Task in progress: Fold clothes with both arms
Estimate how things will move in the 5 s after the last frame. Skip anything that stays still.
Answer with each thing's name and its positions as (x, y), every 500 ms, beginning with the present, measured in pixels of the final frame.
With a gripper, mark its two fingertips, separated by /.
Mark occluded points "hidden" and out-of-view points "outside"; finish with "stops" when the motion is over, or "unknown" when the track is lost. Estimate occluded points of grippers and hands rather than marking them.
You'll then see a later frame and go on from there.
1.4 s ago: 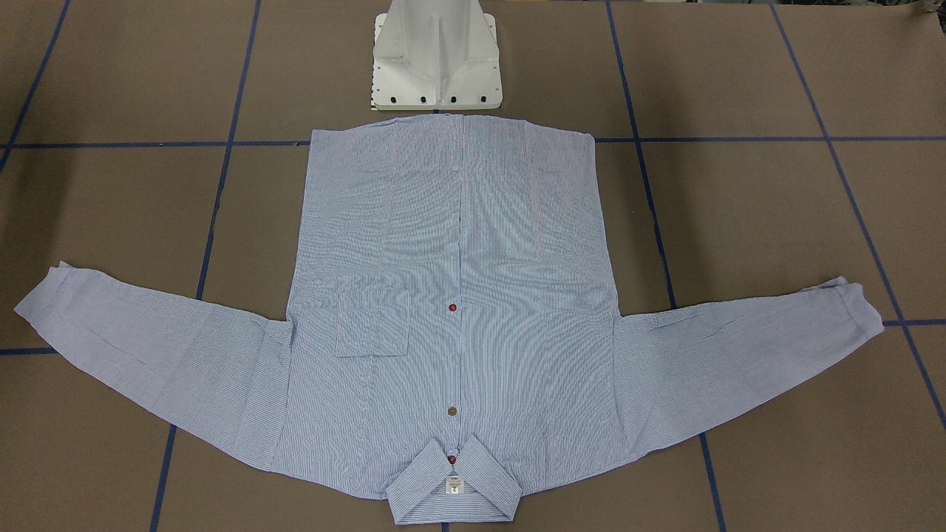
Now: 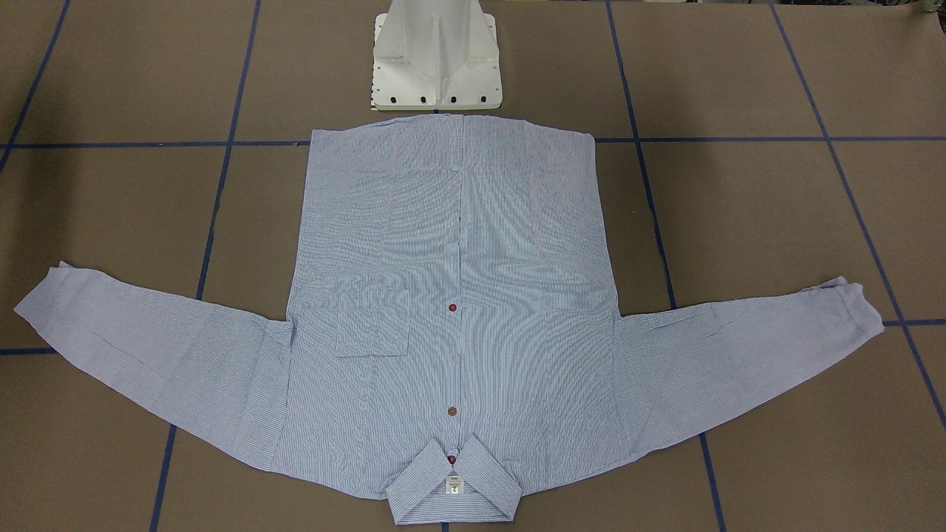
robot's right gripper: outside outside outside (15, 257)/outside (55, 264)/(2, 272) (75, 262)/(24, 270) (80, 262)/(37, 271) (77, 262)/(39, 270) (73, 264)/(41, 271) (71, 266)/(47, 272) (51, 272)/(50, 272)

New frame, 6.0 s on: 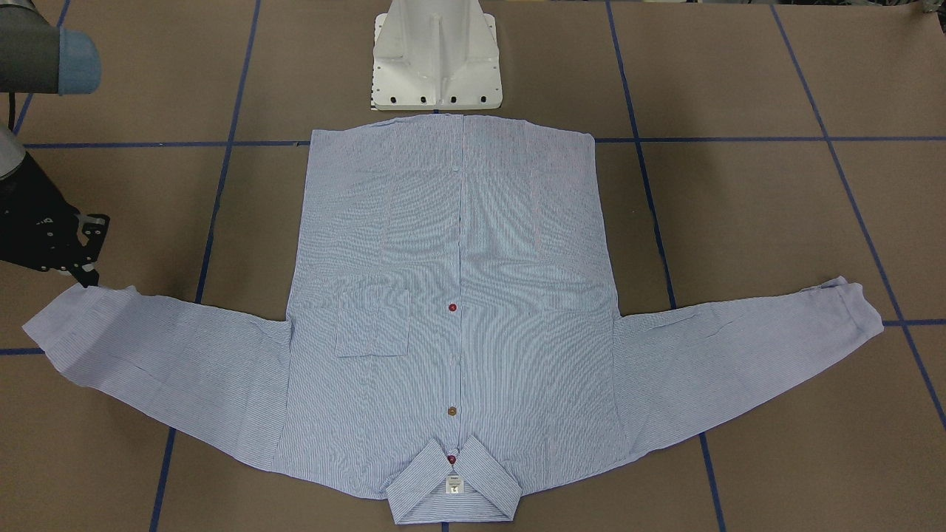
light blue striped shirt: (455, 327) (470, 325) (485, 324) (494, 323) stops
robot's right gripper: (93, 283)/(93, 283) (222, 283)/(221, 283) (357, 280)/(357, 280) (459, 293)/(459, 293) (521, 298)/(517, 297) (562, 297)/(510, 293) (515, 323)/(455, 322) (485, 334)/(439, 336) (493, 328)/(463, 327) (498, 334)/(472, 332) (502, 339)/(477, 337)

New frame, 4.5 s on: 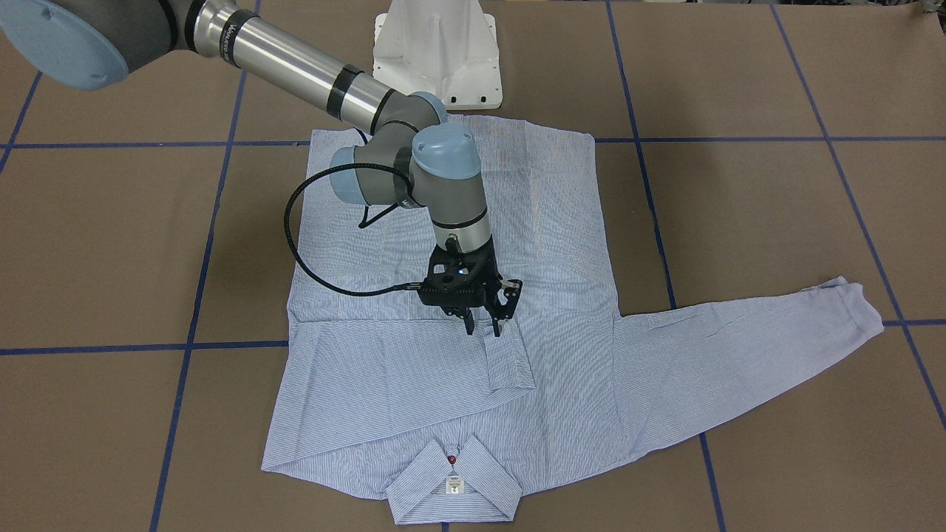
robot's left gripper: outside outside outside outside outside outside outside outside outside outside outside/(906, 285)
robot's right gripper: (498, 333)/(472, 332) (502, 339)/(477, 337) (503, 338)/(480, 336) (513, 332)/(512, 332) (538, 320)/(536, 320) (568, 317)/(534, 315) (572, 322)/(513, 318) (501, 336)/(434, 332) (314, 299)/(239, 305) (124, 251)/(44, 265) (3, 225)/outside

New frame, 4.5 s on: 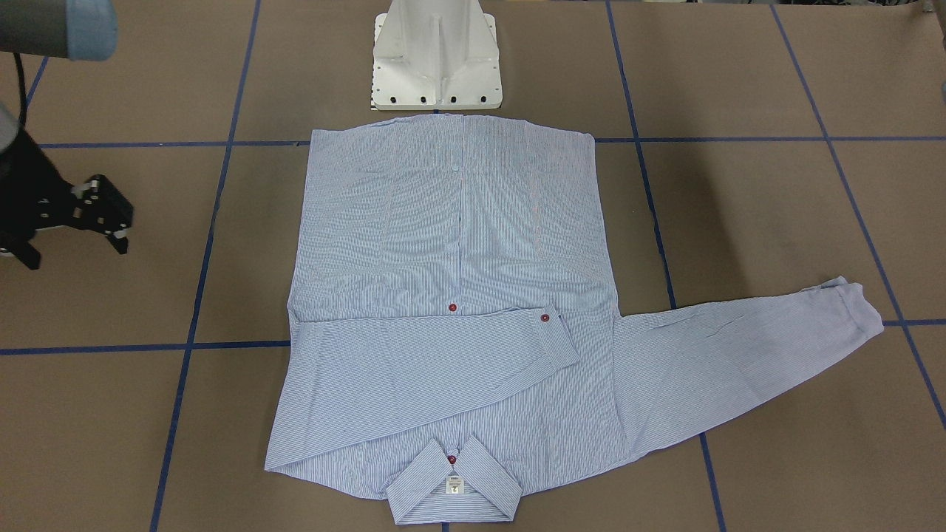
light blue striped shirt: (498, 322) (498, 322) (498, 322) (498, 322) (498, 322) (498, 322) (499, 322) (502, 322) (497, 322) (488, 322) (477, 321)
robot's left gripper: outside outside/(908, 284) (905, 301)/(862, 302) (883, 300)/(847, 301) (867, 296)/(833, 297) (861, 294)/(828, 294) (855, 295)/(829, 295) (841, 295)/(839, 295) (825, 307)/(824, 307) (754, 327)/(752, 326) (611, 311)/(609, 311)
robot's right gripper: (129, 251)/(49, 266) (4, 226)/outside outside stops

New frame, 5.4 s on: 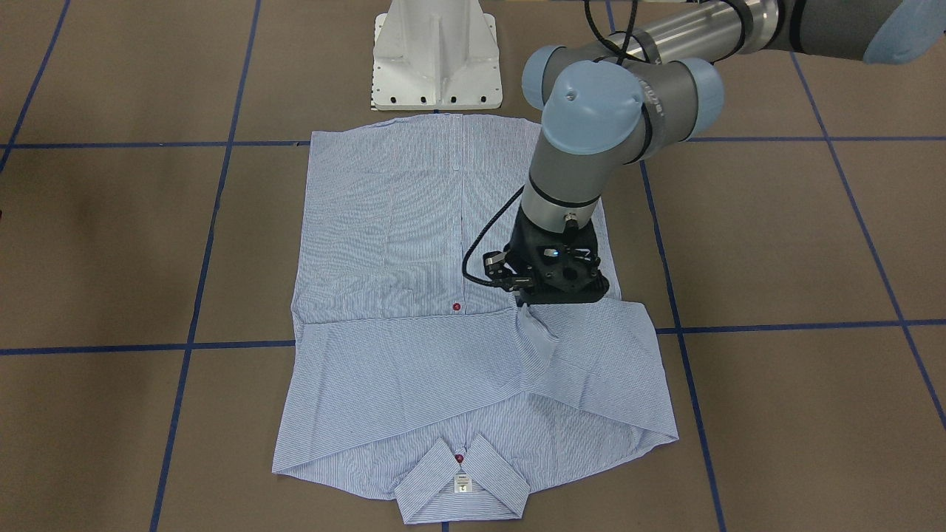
robot's left gripper: (522, 303)/(520, 303) (448, 312)/(446, 312) (415, 300)/(413, 300) (402, 288)/(361, 294) (419, 276)/(355, 282) (507, 227)/(450, 222) (576, 179)/(524, 172) (600, 143)/(552, 137) (608, 138)/(563, 136) (610, 153)/(567, 151) (595, 155)/(565, 152)
robot's right gripper: outside outside outside outside (36, 228)/outside (183, 215)/(122, 220) (284, 164)/(231, 165) (301, 128)/(251, 128) stops

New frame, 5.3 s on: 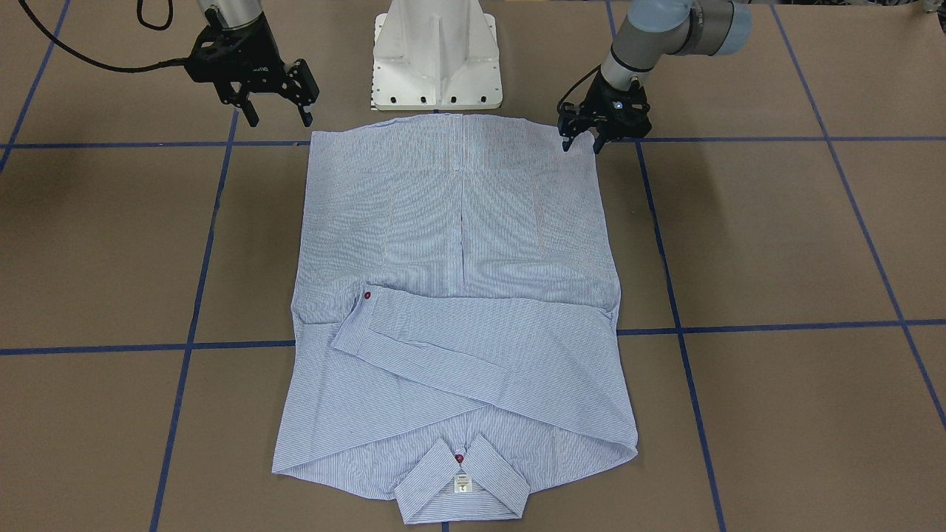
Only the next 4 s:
robot's left gripper: (593, 153)/(565, 150) (598, 147)/(570, 145) (594, 143)/(568, 141) (589, 143)/(573, 142) (580, 141)/(579, 141) (580, 136)/(579, 136) stops
robot's right gripper: (308, 126)/(258, 126) (308, 126)/(258, 126) (308, 125)/(258, 126) (309, 125)/(259, 125) (309, 123)/(260, 122) (312, 118)/(266, 116) (311, 120)/(282, 118) (325, 124)/(297, 122) (334, 136)/(307, 133)

